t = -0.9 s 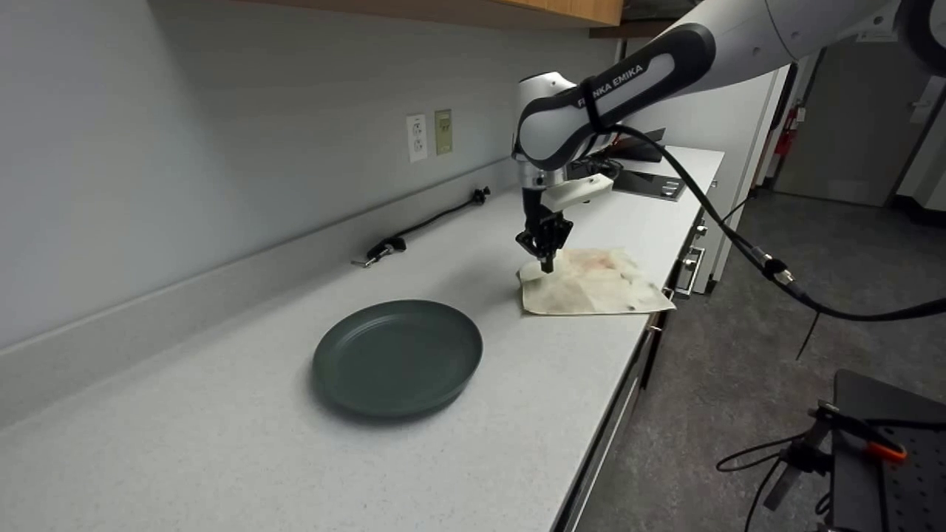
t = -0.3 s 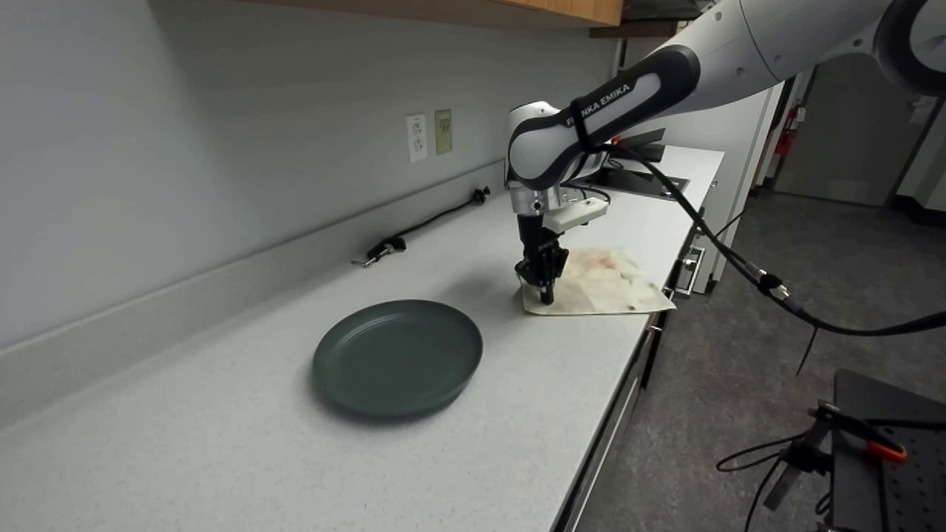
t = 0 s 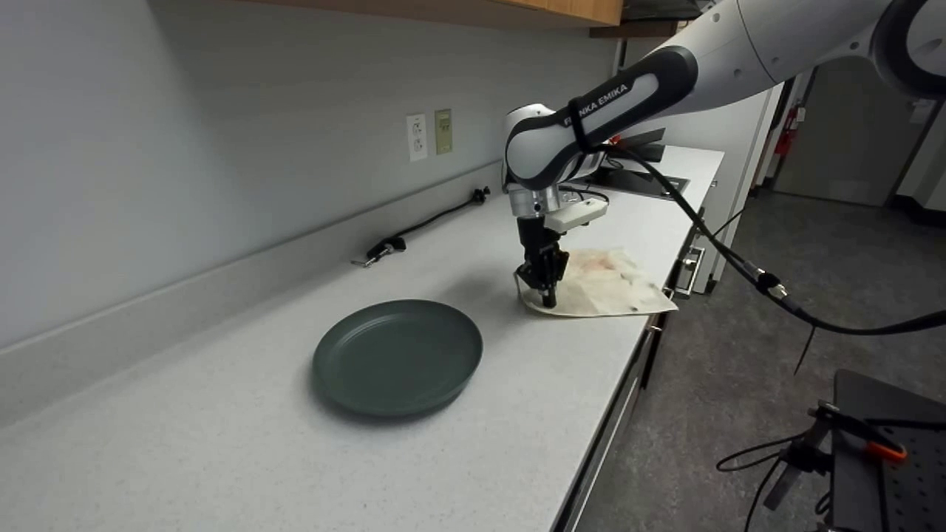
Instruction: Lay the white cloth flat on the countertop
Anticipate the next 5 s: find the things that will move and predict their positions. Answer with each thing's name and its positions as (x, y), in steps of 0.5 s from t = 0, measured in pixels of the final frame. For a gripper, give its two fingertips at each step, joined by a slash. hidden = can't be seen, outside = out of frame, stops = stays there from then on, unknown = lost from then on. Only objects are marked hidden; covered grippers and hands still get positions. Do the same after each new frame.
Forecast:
stained white cloth: (588, 285) (583, 302) (579, 312) stops
gripper: (552, 305)/(552, 306) (553, 328)/(553, 328) (550, 341)/(548, 343) (553, 317)/(542, 332) (561, 281)/(543, 303) (592, 269)/(573, 292) (619, 262)/(604, 292) (653, 222)/(640, 262) (667, 173)/(652, 214) (653, 158)/(638, 199) (649, 159)/(634, 200)

